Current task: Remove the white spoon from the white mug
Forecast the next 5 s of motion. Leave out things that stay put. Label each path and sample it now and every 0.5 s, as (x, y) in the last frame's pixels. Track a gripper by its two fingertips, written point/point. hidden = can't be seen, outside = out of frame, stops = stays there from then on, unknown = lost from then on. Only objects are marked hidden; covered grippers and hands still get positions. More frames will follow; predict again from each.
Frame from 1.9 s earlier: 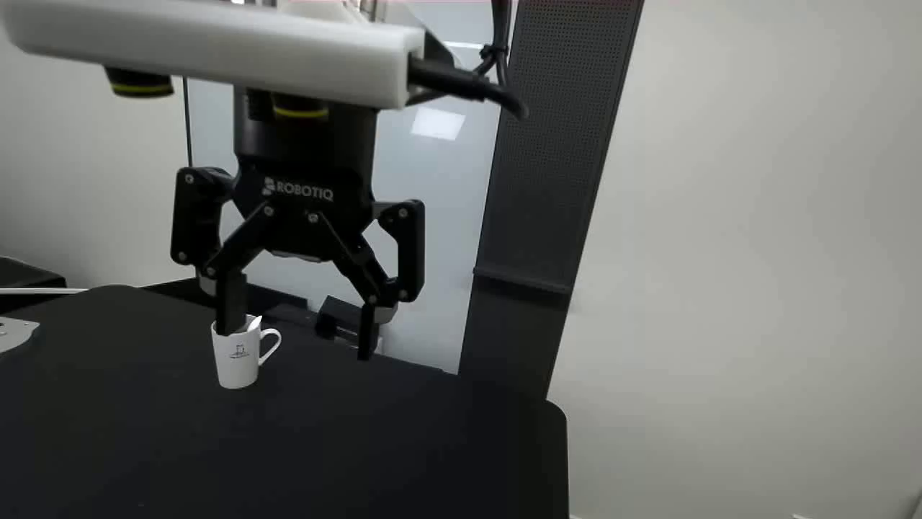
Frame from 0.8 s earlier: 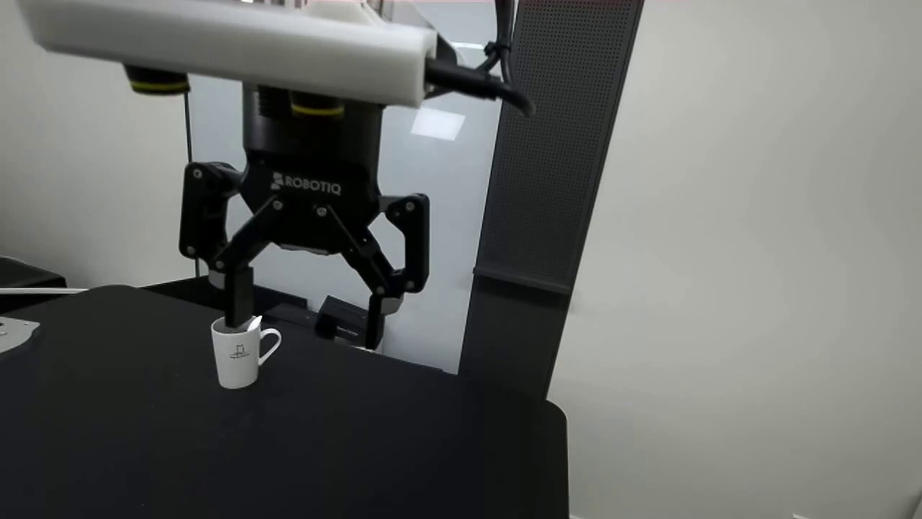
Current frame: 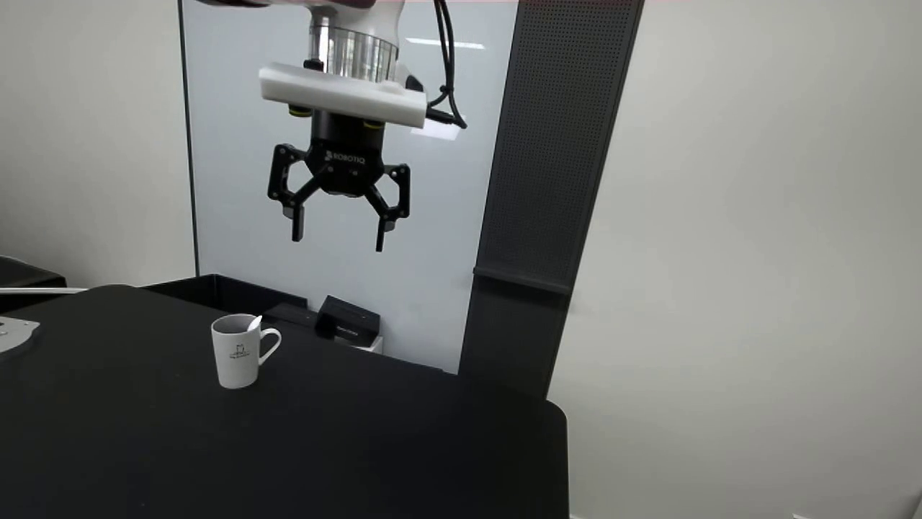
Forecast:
gripper: (377, 250)/(302, 241) (361, 234)/(299, 227) (327, 240)/(270, 232) (326, 244)/(269, 235) (326, 244)/(269, 235) (327, 245)/(270, 237) (333, 246)/(280, 239) (315, 259)/(265, 251) (293, 272)/(245, 264) (293, 288)/(247, 278) (291, 295)/(245, 284)

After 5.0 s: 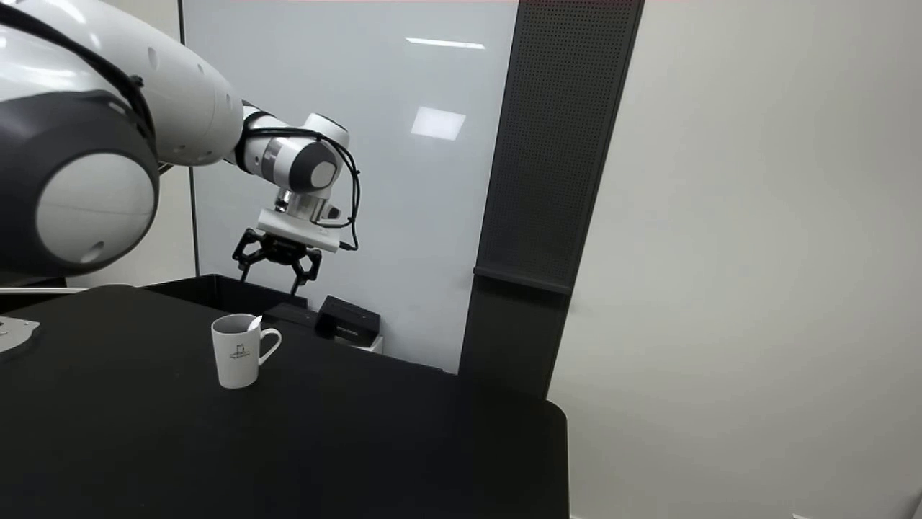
gripper: (291, 295)/(245, 284) (288, 307)/(243, 295) (284, 314)/(239, 301) (275, 318)/(240, 308) (263, 317)/(250, 314) (272, 322)/(240, 312) (264, 327)/(245, 322) (258, 319)/(258, 319) (265, 316)/(252, 313) (274, 316)/(238, 309) (276, 313)/(231, 307)

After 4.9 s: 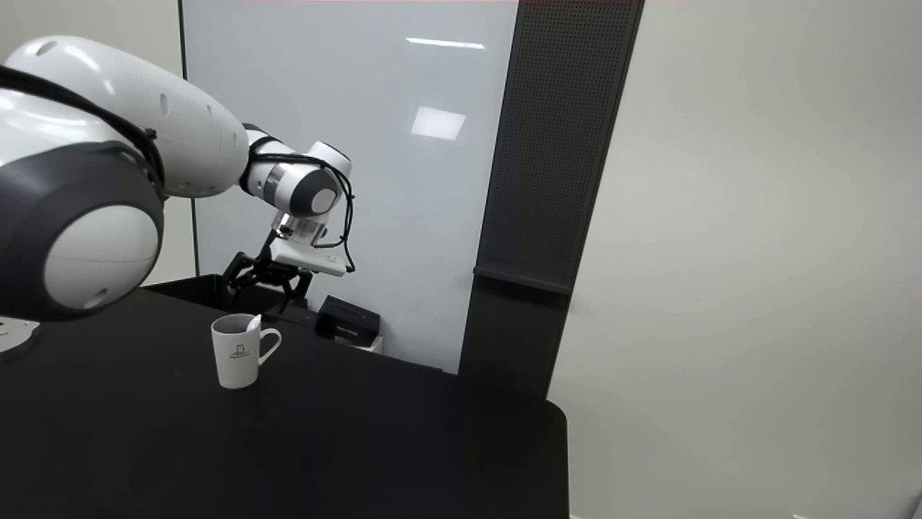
white plastic spoon: (245, 349) (243, 349) (241, 350) (236, 351) (226, 355) (230, 350) (246, 330) (254, 286) (277, 263) (319, 272) (357, 313)
gripper: (277, 313)/(233, 307) (266, 316)/(222, 310) (263, 323)/(219, 318) (255, 327)/(227, 324) (246, 329)/(242, 329) (246, 328)/(245, 328) (247, 304)/(246, 304) (250, 258)/(249, 258) (257, 220)/(256, 219) (311, 244)/(310, 244) (364, 288)/(364, 288)

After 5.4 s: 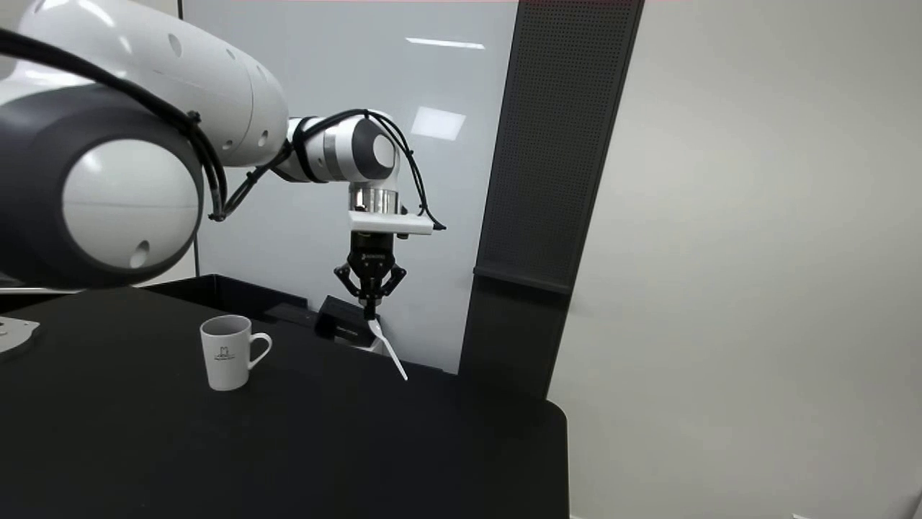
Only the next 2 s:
white plastic spoon: (388, 346) (400, 387) (388, 410) (372, 431) (372, 431)
gripper: (370, 321)/(369, 321) (383, 358)/(382, 358) (392, 369)/(381, 370) (389, 341)/(355, 342) (394, 297)/(351, 294)

